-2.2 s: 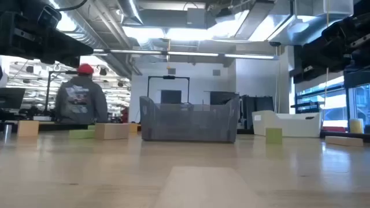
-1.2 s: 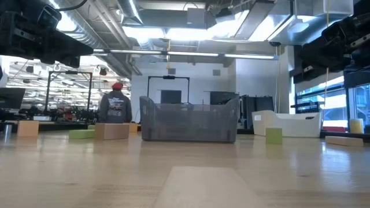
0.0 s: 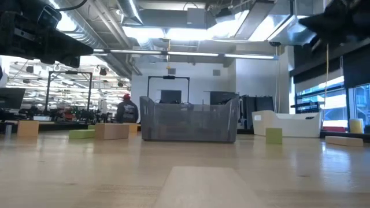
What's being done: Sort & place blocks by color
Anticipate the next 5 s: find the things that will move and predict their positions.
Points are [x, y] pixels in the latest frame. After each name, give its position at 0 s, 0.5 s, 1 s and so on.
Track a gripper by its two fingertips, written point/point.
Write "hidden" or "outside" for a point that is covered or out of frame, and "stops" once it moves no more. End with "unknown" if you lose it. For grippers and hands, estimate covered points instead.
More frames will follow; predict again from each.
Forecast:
robot's left gripper: [92, 50]/[92, 50] [92, 50]/[92, 50] [92, 51]/[92, 50] [92, 50]/[92, 50] [91, 37]/[91, 37] [88, 33]/[88, 33] [99, 23]/[99, 23] [101, 17]/[101, 17] stops
robot's right gripper: [300, 18]/[300, 18] [323, 35]/[323, 35] [329, 23]/[329, 23] [299, 27]/[300, 32] [278, 32]/[278, 43] [272, 66]/[272, 74] [273, 104]/[276, 108] [272, 122]/[273, 125] [271, 124]/[272, 125] [272, 126]/[272, 127] [267, 131]/[268, 132]

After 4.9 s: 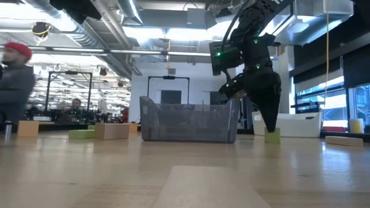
small green block: [272, 136] [265, 135] [264, 135] [254, 109] [252, 84] [273, 93] [280, 107] hidden hidden hidden hidden
robot's left gripper: [102, 17]/[102, 17] [102, 17]/[102, 17] [102, 17]/[102, 17] [102, 17]/[102, 17] [108, 26]/[108, 26] [116, 35]/[116, 35] stops
robot's right gripper: [270, 131]/[270, 131] [261, 133]/[262, 133] [261, 140]/[261, 140] [249, 110]/[250, 110] [248, 83]/[252, 81] [271, 100]/[276, 99] [274, 111]/[281, 109] [245, 96]/[254, 98] [207, 88]/[215, 93] [187, 98]/[196, 102] [179, 109]/[189, 114]

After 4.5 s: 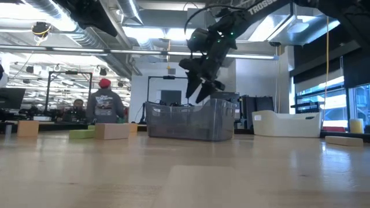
robot's left gripper: [118, 34]/[118, 34] [118, 34]/[118, 34] [118, 34]/[118, 34] [117, 33]/[117, 33] [95, 51]/[95, 51] [45, 71]/[45, 71] [39, 72]/[39, 72] [39, 72]/[39, 72] [33, 86]/[38, 83] [32, 108]/[36, 106] [30, 119]/[31, 121]
robot's right gripper: [187, 98]/[196, 102] [179, 109]/[189, 114] [175, 108]/[183, 113] [173, 60]/[177, 67] [184, 11]/[185, 22] outside stops

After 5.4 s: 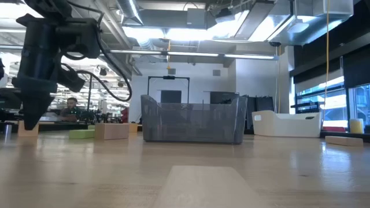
orange block: [28, 128] [28, 128] [26, 127] [102, 70] [131, 85] [159, 100] [164, 116] [164, 131] stops
robot's left gripper: [31, 125]/[31, 129] [39, 132]/[40, 136] [40, 130]/[41, 132] [114, 74]/[116, 71] [165, 60]/[167, 54] [174, 103]/[177, 100] [173, 109]/[177, 105] [160, 54]/[162, 46] [147, 10]/outside stops
robot's right gripper: outside outside outside outside outside outside outside outside [295, 11]/[308, 21] [336, 71]/[358, 75] [324, 100]/[346, 106]

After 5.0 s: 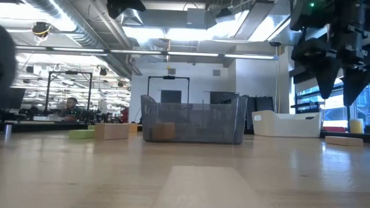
flat wooden block: [344, 141] [344, 141] [344, 141] [344, 141] [319, 115] [356, 26] hidden hidden hidden hidden hidden
robot's left gripper: [145, 9]/outside [145, 9]/outside [145, 9]/outside [145, 9]/outside [143, 12]/[142, 1] [141, 14]/[141, 3] [142, 17]/[142, 8] [142, 16]/[142, 7] [142, 15]/[141, 6] [138, 19]/[137, 9] [130, 26]/[129, 17]
robot's right gripper: [324, 100]/[346, 106] [331, 124]/[357, 129] [335, 141]/[362, 143] [338, 147]/[354, 148] [317, 115]/[326, 116] outside outside outside outside outside outside

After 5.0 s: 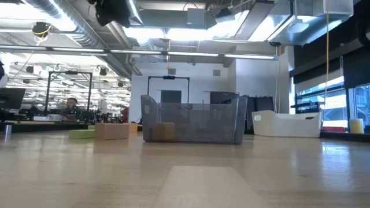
gray translucent bin: [194, 121] [194, 121] [194, 121] [194, 121] [194, 121] [194, 121] [194, 121] [194, 121] [194, 121] [196, 121] [209, 121]
orange block: [164, 131] [164, 131] [164, 131] [164, 131] [164, 131] [164, 131] [164, 131] [164, 131] [164, 131] [165, 131] [171, 132]
long green block: [83, 134] [83, 134] [83, 134] [83, 134] [84, 134] [84, 134] [95, 135] [96, 134] [94, 134] [106, 115] [155, 66]
thick wooden block: [112, 131] [112, 131] [112, 131] [112, 131] [112, 131] [112, 131] [124, 132] [127, 132] stops
robot's left gripper: [130, 26]/[129, 17] [102, 58]/[109, 53] [86, 96]/[93, 95] [87, 121]/[95, 120] [85, 128]/[94, 127] [86, 128]/[94, 127] [85, 137]/[93, 136] [83, 143]/[90, 144] [86, 140]/[91, 141] [99, 119]/[103, 119] [151, 68]/[153, 62]

